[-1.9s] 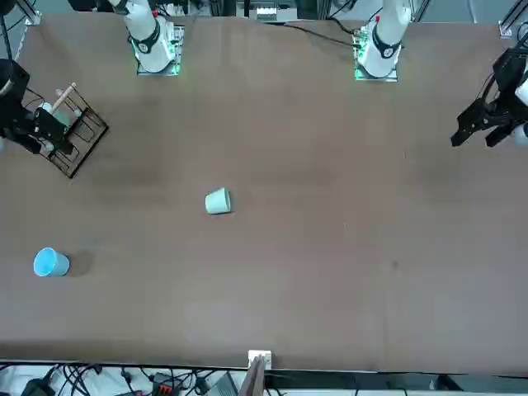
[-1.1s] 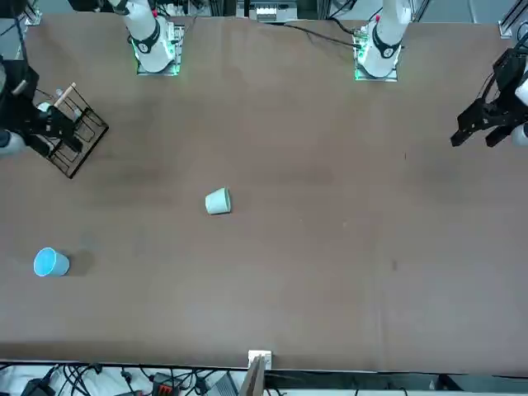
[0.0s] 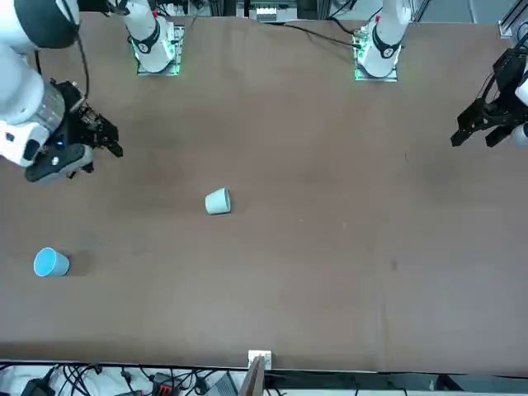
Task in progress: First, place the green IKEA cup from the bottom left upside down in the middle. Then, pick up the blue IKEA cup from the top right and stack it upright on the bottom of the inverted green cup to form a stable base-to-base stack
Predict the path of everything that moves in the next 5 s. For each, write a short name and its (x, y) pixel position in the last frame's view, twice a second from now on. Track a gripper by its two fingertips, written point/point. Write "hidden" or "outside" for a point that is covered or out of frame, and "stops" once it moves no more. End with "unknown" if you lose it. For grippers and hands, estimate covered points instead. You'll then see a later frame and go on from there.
left gripper: (121, 155)/(90, 171) (133, 157)/(107, 181) (145, 162)/(126, 193) (159, 171)/(147, 207) (179, 180)/(174, 214) (196, 186)/(195, 219) (205, 188)/(206, 219) (206, 189)/(208, 218) (208, 188)/(210, 216) (210, 188)/(212, 217) (212, 188)/(215, 216)

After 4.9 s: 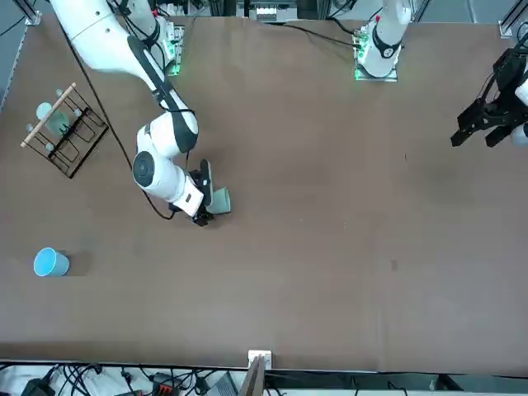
pale green cup: (218, 201) (218, 201) (218, 201) (218, 201) (210, 206) (170, 210) (131, 206) (116, 200) hidden hidden (125, 178)
left gripper: (212, 188)/(214, 216) (214, 188)/(216, 216) (215, 190)/(217, 215) (216, 191)/(218, 214) (206, 196)/(208, 219) (167, 198)/(167, 223) (128, 194)/(130, 219) (111, 189)/(123, 200) (112, 188)/(132, 182) (115, 184)/(134, 174) (115, 182)/(134, 172)

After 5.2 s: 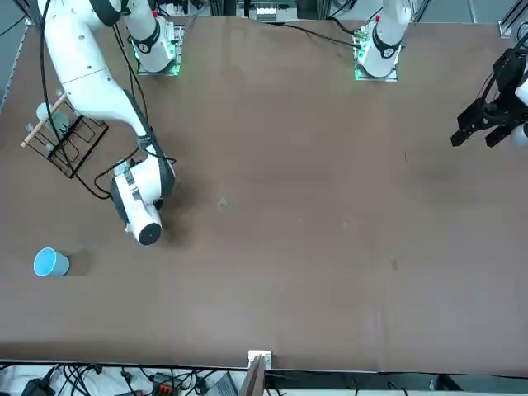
blue cup: (51, 262) (51, 262) (51, 262) (51, 262) (51, 262) (51, 262) (51, 262) (51, 262) (51, 263) (48, 260) (47, 242)
left gripper: (116, 182)/(135, 172) (107, 188)/(133, 180) (100, 190)/(120, 184) (96, 182)/(74, 181) (74, 202)/(42, 200) (63, 228)/(30, 226) (65, 241)/(33, 240) (67, 247)/(37, 247) (62, 250)/(39, 253) (59, 249)/(38, 251) (59, 231)/(36, 234)

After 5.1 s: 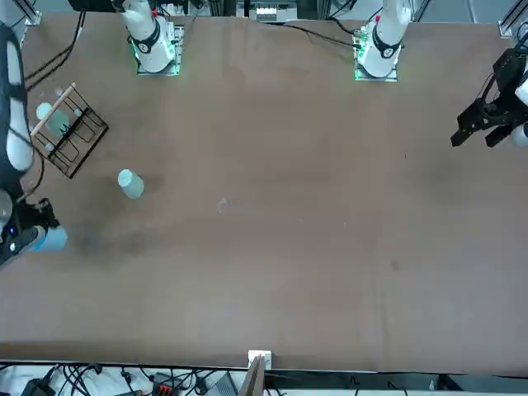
blue cup: (47, 238) (69, 207) (78, 202) (87, 197) (94, 192) (99, 188) (104, 184) (109, 179) (112, 176) (114, 175) (116, 174)
left gripper: (59, 226)/(35, 230) (81, 196)/(58, 201) (90, 192)/(67, 197) (99, 187)/(76, 192) (106, 183)/(83, 188) (111, 179)/(88, 183) (117, 174)/(94, 179) (121, 169)/(98, 174) (124, 168)/(101, 172) stops

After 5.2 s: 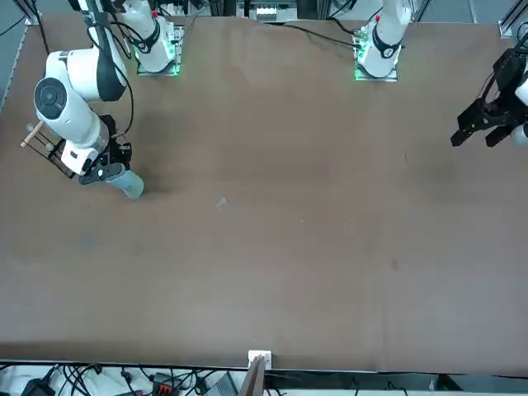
left gripper: (129, 167)/(106, 171) (129, 167)/(106, 171) (128, 167)/(105, 170) (128, 167)/(105, 170) (130, 166)/(103, 169) (133, 165)/(100, 169) (133, 164)/(99, 168) (129, 162)/(95, 166) (118, 158)/(84, 163) (102, 155)/(69, 161) (85, 153)/(51, 159)

